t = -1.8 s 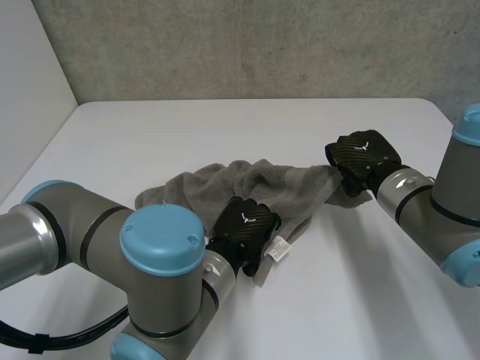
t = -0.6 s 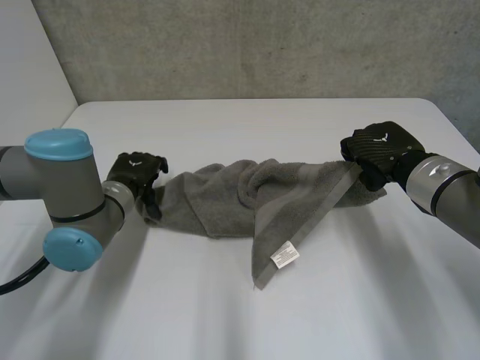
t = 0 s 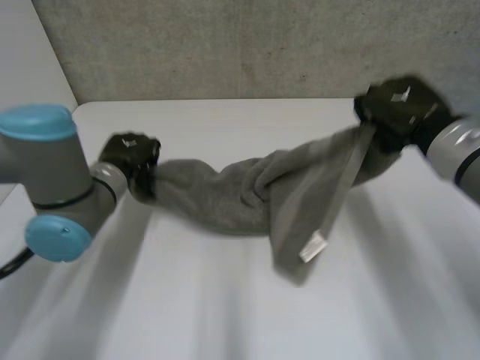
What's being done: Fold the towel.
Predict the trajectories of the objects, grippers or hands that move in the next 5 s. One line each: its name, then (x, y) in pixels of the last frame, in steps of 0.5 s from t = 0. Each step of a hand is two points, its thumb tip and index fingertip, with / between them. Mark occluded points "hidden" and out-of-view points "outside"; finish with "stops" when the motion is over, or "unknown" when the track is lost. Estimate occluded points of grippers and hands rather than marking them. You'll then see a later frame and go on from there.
gray towel: (274, 194) (276, 197) (246, 84) (231, 159) (225, 226) (223, 240) (233, 209) (248, 155) (261, 119) (265, 156) (268, 192)
left robot hand: (148, 196)/(154, 169) (123, 147)/(135, 121) (103, 60)/(111, 32) (115, 184)/(126, 160) (127, 265)/(152, 207) (140, 250)/(164, 188) (138, 195)/(153, 153) (123, 126)/(133, 94) (111, 81)/(118, 57) (115, 135)/(125, 109) (119, 189)/(131, 161)
right robot hand: (387, 148)/(363, 124) (418, 114)/(395, 91) outside (371, 226)/(341, 204) (395, 215)/(366, 194) (406, 215)/(378, 194) (405, 181)/(378, 157) (408, 116)/(384, 86) (409, 79)/(385, 43) (401, 149)/(366, 110) (392, 219)/(347, 176)

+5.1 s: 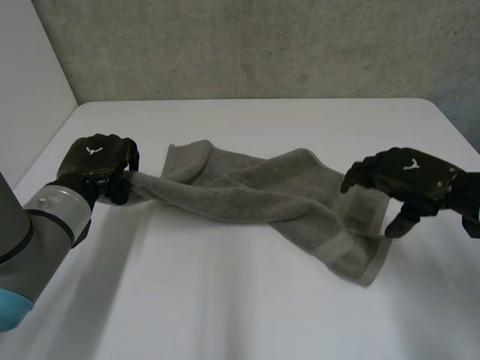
gray towel: (269, 200) (269, 199) (266, 197) (244, 149) (257, 133) (235, 86) (240, 120) (244, 154) (248, 188) (245, 131) (252, 170)
left robot hand: (120, 200)/(133, 172) (125, 192)/(139, 164) (118, 179)/(131, 151) (101, 101)/(113, 70) (78, 54)/(92, 16) (91, 29)/(96, 4) (96, 83)/(104, 58) (102, 137)/(112, 112) (107, 191)/(120, 166) (64, 118)/(79, 80) (93, 129)/(110, 97)
right robot hand: (391, 233)/(343, 190) (346, 211)/(335, 169) (326, 220)/(321, 202) (367, 131)/(341, 110) (421, 63)/(399, 31) (386, 37)/(373, 9) (382, 94)/(367, 72) (378, 152)/(360, 135) (374, 210)/(354, 198) (450, 90)/(429, 65) (427, 108)/(406, 86)

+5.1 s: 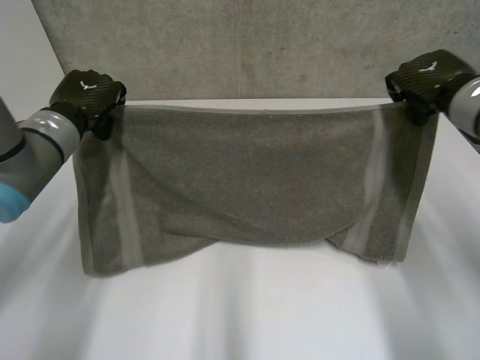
gray towel: (253, 183) (247, 181) (241, 178) (252, 197) (256, 206) (252, 202) (251, 202) (256, 205) (274, 214) (277, 216) (281, 218)
left robot hand: (103, 136)/(120, 107) (106, 170)/(123, 143) (109, 204)/(126, 179) (108, 196)/(127, 169) (119, 190)/(141, 150) (128, 197)/(154, 136) (113, 218)/(141, 154) (112, 217)/(141, 151) (120, 193)/(147, 119) (149, 197)/(177, 124) (178, 202)/(206, 129)
right robot hand: (417, 121)/(395, 100) (401, 162)/(375, 136) (385, 204)/(355, 172) (408, 192)/(381, 166) (408, 180)/(385, 147) (391, 190)/(367, 138) (399, 220)/(375, 177) (373, 208)/(353, 182) (296, 171)/(267, 131) (314, 189)/(289, 153) (331, 207)/(311, 174)

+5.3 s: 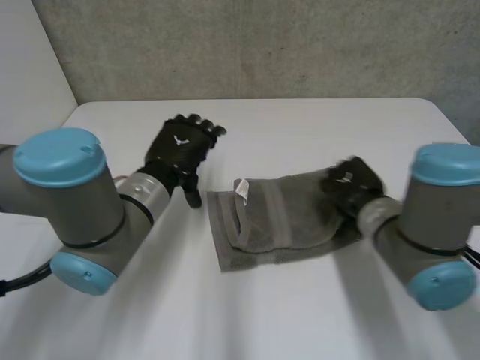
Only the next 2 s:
gray towel: (283, 219) (261, 222) (253, 223) stops
left robot hand: (196, 205)/(224, 132) (179, 185)/(202, 108) (179, 182)/(197, 101) (191, 189)/(203, 106) (198, 193)/(207, 110)
right robot hand: (341, 218)/(325, 187) (258, 228)/(239, 195) (255, 215)/(236, 171) (307, 187)/(289, 125) (338, 169)/(320, 97)

